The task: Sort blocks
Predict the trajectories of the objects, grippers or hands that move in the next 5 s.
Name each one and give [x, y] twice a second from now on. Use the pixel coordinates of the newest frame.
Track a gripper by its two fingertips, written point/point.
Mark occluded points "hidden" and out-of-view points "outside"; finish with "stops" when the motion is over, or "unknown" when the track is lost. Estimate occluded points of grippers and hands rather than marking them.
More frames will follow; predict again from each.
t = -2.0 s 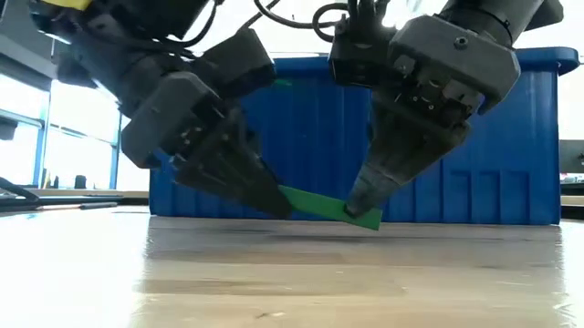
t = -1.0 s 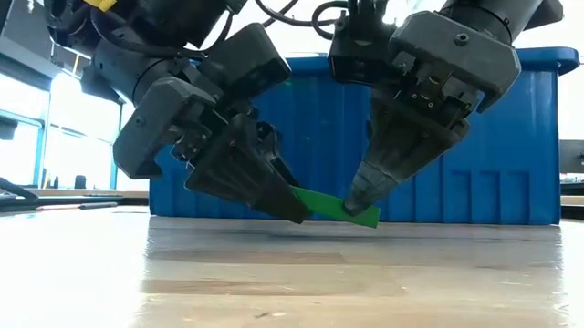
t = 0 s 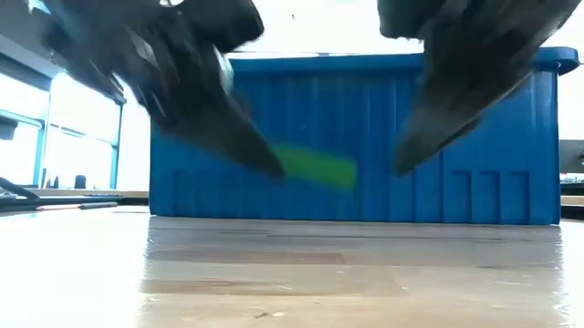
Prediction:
left gripper: [280, 177]/[285, 169] outside [272, 99]/[277, 97] [269, 155]/[274, 152] [265, 173]/[274, 170] [261, 173]/[277, 170] [262, 137]/[281, 130] [249, 52]/[263, 38] [187, 56]/[204, 51] [200, 108]/[220, 101] [196, 131]/[208, 127]
right gripper: [398, 173]/[409, 162] [466, 15]/[469, 5] [435, 40]/[432, 9] [437, 39]/[435, 8] [435, 38]/[435, 5] [436, 38]/[435, 5] [436, 38]/[435, 5] [428, 52]/[422, 24] outside [431, 93]/[461, 95] [450, 113]/[464, 114]

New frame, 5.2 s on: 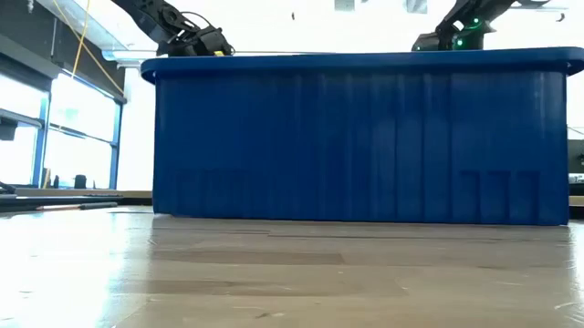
blue plastic bin: [361, 138] [342, 136] [296, 137] [281, 141] [276, 145] stops
orange plastic basket: hidden [489, 171] [489, 171] [489, 171] [489, 171] [489, 171] [489, 171] [488, 171] [480, 151] [427, 87] [349, 2]
left gripper: [193, 137]/[201, 135] [180, 120]/[187, 118] [169, 115]/[175, 113] [166, 117]/[176, 114] [163, 112]/[181, 108] [176, 74]/[203, 65] [209, 42]/[226, 30] [216, 52]/[231, 37] [220, 52]/[235, 36] outside outside
right gripper: [459, 123]/[465, 123] [441, 120]/[447, 120] [403, 126]/[409, 126] [384, 127]/[393, 127] [374, 114]/[386, 114] [391, 100]/[412, 99] [432, 142]/[458, 142] [447, 159]/[461, 156] [446, 143]/[453, 140] outside outside

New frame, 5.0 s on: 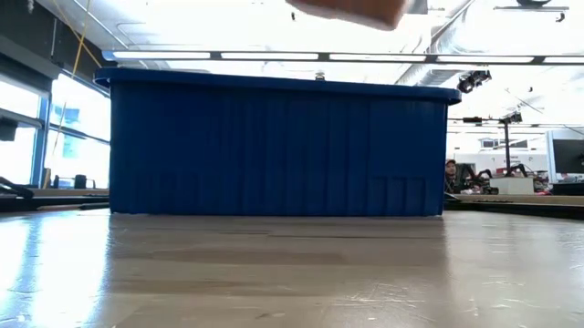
blue plastic bin: [276, 145] [276, 145] [276, 145] [276, 145] [276, 145] [276, 145] [276, 145] [276, 144] [276, 144] [280, 144] [288, 143]
orange plastic basket: [349, 2] [349, 9] [428, 81] [452, 123] stops
left gripper: outside outside outside outside outside [246, 52]/[267, 40] [204, 64]/[225, 64] [171, 72]/[193, 64] [151, 77]/[174, 63] [154, 77]/[176, 63] [156, 77]/[178, 63]
right gripper: outside outside outside outside outside outside [312, 80]/[330, 80] [300, 96]/[315, 96] [293, 105]/[304, 105] [297, 100]/[304, 100] [304, 79]/[311, 79]

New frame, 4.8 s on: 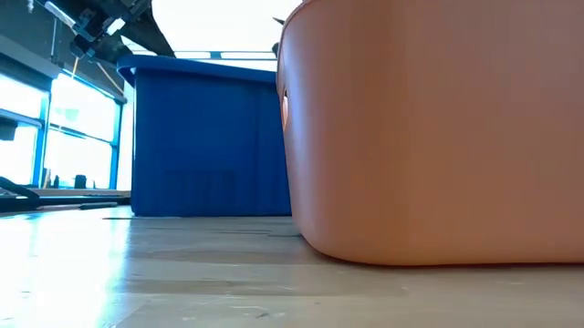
short grey slotted divider: hidden hidden [269, 7] [251, 20] [228, 32] [222, 26] [192, 5] hidden [57, 106] [89, 148] [106, 200]
left gripper: [157, 77]/[179, 64] [155, 77]/[176, 62] [164, 39]/[175, 16] outside outside outside outside outside outside outside outside
right gripper: [301, 93]/[308, 93] [308, 59]/[315, 59] outside outside outside outside outside outside outside outside outside

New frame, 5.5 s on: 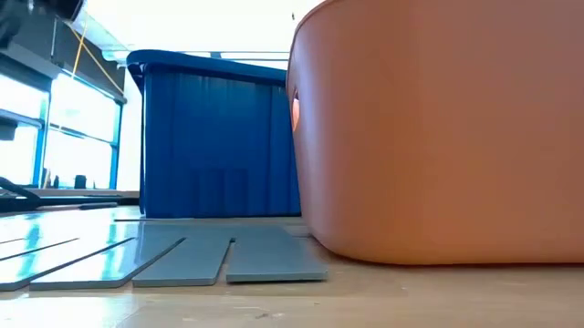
orange plastic basket: [462, 123] [462, 123] [462, 123] [462, 123] [462, 123] [462, 123] [462, 123] [462, 123] [462, 123] [465, 123] [478, 123]
long grey slotted divider: hidden hidden hidden hidden hidden [141, 2] hidden [141, 32] [139, 55] [132, 114] [151, 124]
left gripper: outside outside [206, 93]/[230, 89] [224, 123]/[235, 121] [226, 102]/[232, 100] outside outside outside outside outside outside

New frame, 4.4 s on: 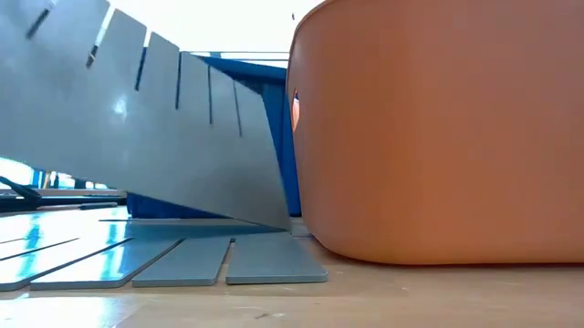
orange plastic basket: [462, 123] [476, 123] [485, 124] [520, 132] [532, 132] [543, 132] [531, 128] [363, 80] [336, 126] [331, 140] [328, 146]
long grey slotted divider: [128, 111] [151, 123] [155, 128] [178, 234] [180, 234] stops
left gripper: outside outside [2, 46]/[27, 59] [18, 59]/[60, 75] [97, 57]/[120, 56] [176, 56]/[179, 36] [214, 25]/[215, 3] outside outside outside [180, 5]/[235, 3]
right gripper: outside outside outside outside outside outside outside [449, 26]/[442, 22] [369, 98]/[363, 91] outside outside

